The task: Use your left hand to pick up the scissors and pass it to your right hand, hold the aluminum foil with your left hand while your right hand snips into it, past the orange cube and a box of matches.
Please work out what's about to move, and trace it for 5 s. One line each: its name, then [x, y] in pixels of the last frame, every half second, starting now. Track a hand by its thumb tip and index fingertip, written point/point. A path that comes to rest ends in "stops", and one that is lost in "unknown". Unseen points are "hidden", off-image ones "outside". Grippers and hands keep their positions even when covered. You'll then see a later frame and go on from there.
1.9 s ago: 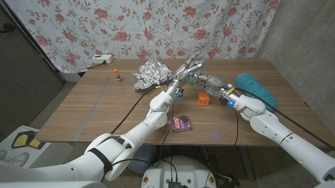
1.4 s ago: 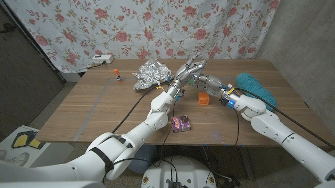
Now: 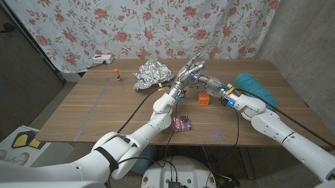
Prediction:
left robot hand: [204, 66]/[205, 62] [205, 66]/[206, 62] [206, 67]/[207, 63] [205, 68]/[206, 63] [204, 68]/[205, 64] [202, 69]/[203, 64] [200, 68]/[202, 64] [199, 68]/[200, 64] [195, 66]/[196, 62] [189, 65]/[190, 60] [185, 65]/[185, 59]
right robot hand: [192, 77]/[187, 87] [193, 77]/[188, 88] [194, 78]/[189, 89] [194, 79]/[190, 91] [194, 80]/[190, 93] [194, 81]/[193, 96] [194, 83]/[197, 100] [196, 82]/[200, 100] [198, 81]/[203, 99] [201, 79]/[205, 97] [204, 77]/[207, 96]

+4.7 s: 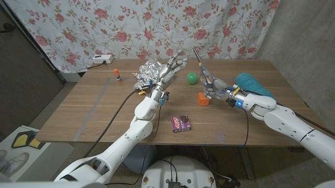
scissors with grey and orange handles: [203, 69] [208, 68] [209, 68] [207, 69] [206, 70] [209, 72] [207, 72] [202, 73] [201, 75] [199, 77] [198, 78]
left robot hand: [187, 64]/[187, 59] [184, 65]/[184, 59] [181, 67]/[181, 61] [179, 68]/[179, 62] [178, 69]/[178, 63] [178, 69]/[178, 63] [179, 70]/[179, 64] [177, 70]/[176, 64] [170, 71]/[169, 65] [161, 75]/[161, 68] [159, 79]/[155, 70]
right robot hand: [202, 78]/[206, 97] [206, 77]/[208, 96] [206, 76]/[208, 95] [205, 74]/[206, 92] [205, 68]/[202, 84] [209, 62]/[196, 83] [206, 60]/[191, 84] [200, 61]/[188, 85] [197, 64]/[186, 88] [196, 67]/[185, 91] [193, 69]/[184, 93]

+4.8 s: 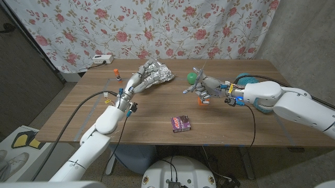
left robot hand: [159, 78]/[158, 69] [158, 82]/[151, 70] [157, 86]/[147, 72] [155, 88]/[146, 74] [152, 89]/[143, 75] [151, 90]/[141, 76] [150, 91]/[140, 76] [149, 91]/[140, 76] [148, 92]/[138, 78] [147, 93]/[139, 79] [146, 94]/[141, 79]
right robot hand: [194, 68]/[184, 92] [193, 70]/[183, 94] [191, 73]/[183, 96] [189, 74]/[182, 97] [188, 75]/[181, 98] [187, 77]/[180, 99] [187, 77]/[181, 99] [189, 77]/[181, 99] [190, 76]/[182, 98] stops

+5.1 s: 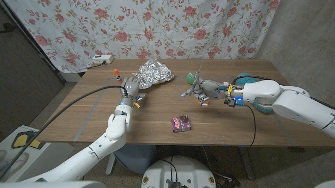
scissors with grey and orange handles: [196, 80] [197, 80] [198, 80] [199, 80] [199, 80] [200, 81] [200, 82] [198, 85] [196, 89] [195, 92] [192, 98]
crumpled aluminum foil: [153, 75] [153, 75] [153, 75] [153, 74] [152, 74] [150, 74] [155, 75] [161, 75] [163, 77] stops
left robot hand: [146, 94]/[141, 79] [145, 95]/[142, 80] [146, 95]/[143, 81] [145, 95]/[143, 82] [145, 94]/[143, 83] [145, 93]/[143, 84] [146, 90]/[146, 83] [147, 88]/[148, 82] [145, 87]/[147, 82] [143, 87]/[144, 82] [142, 88]/[143, 83]
right robot hand: [190, 74]/[182, 96] [190, 73]/[182, 95] [191, 73]/[183, 95] [191, 74]/[183, 95] [192, 74]/[184, 96] [193, 74]/[185, 96] [193, 75]/[185, 97] [192, 78]/[184, 100] [190, 81]/[183, 104] [189, 85]/[182, 108] [186, 90]/[181, 115]

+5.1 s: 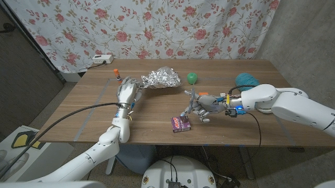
scissors with grey and orange handles: [192, 99] [188, 103] [182, 103] [178, 104] [174, 106] [171, 108] [171, 107] [170, 107] [170, 107] stops
crumpled aluminum foil: [161, 79] [160, 80] [160, 80] [162, 82] [164, 83] [165, 85] [166, 86] [165, 87] [165, 87] stops
left robot hand: [141, 88]/[143, 84] [140, 90]/[141, 85] [139, 91]/[142, 85] [140, 92]/[143, 87] [141, 94]/[144, 89] [143, 96]/[146, 91] [143, 97]/[146, 92] stops
right robot hand: [185, 91]/[181, 116] [181, 94]/[178, 120] [174, 96]/[174, 122] [170, 98]/[171, 124] [167, 100]/[169, 127] [163, 102]/[166, 130] [162, 101]/[166, 129] [161, 101]/[166, 129] [162, 102]/[166, 130] stops

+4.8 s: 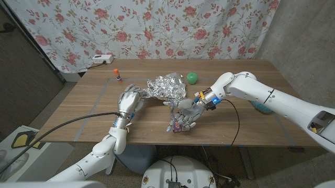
crumpled aluminum foil: [167, 88] [169, 88] [169, 88] [169, 88] [169, 88] [169, 89] [168, 89] [168, 88] [167, 86] [165, 83] [161, 77]
right robot hand: [164, 103]/[168, 131] [164, 102]/[169, 130] [165, 102]/[169, 129] [166, 101]/[169, 128] [166, 101]/[169, 127] [166, 102]/[168, 127] [165, 105]/[168, 127] [165, 108]/[167, 127] [165, 110]/[166, 127] [166, 113]/[166, 126] [168, 116]/[166, 126]

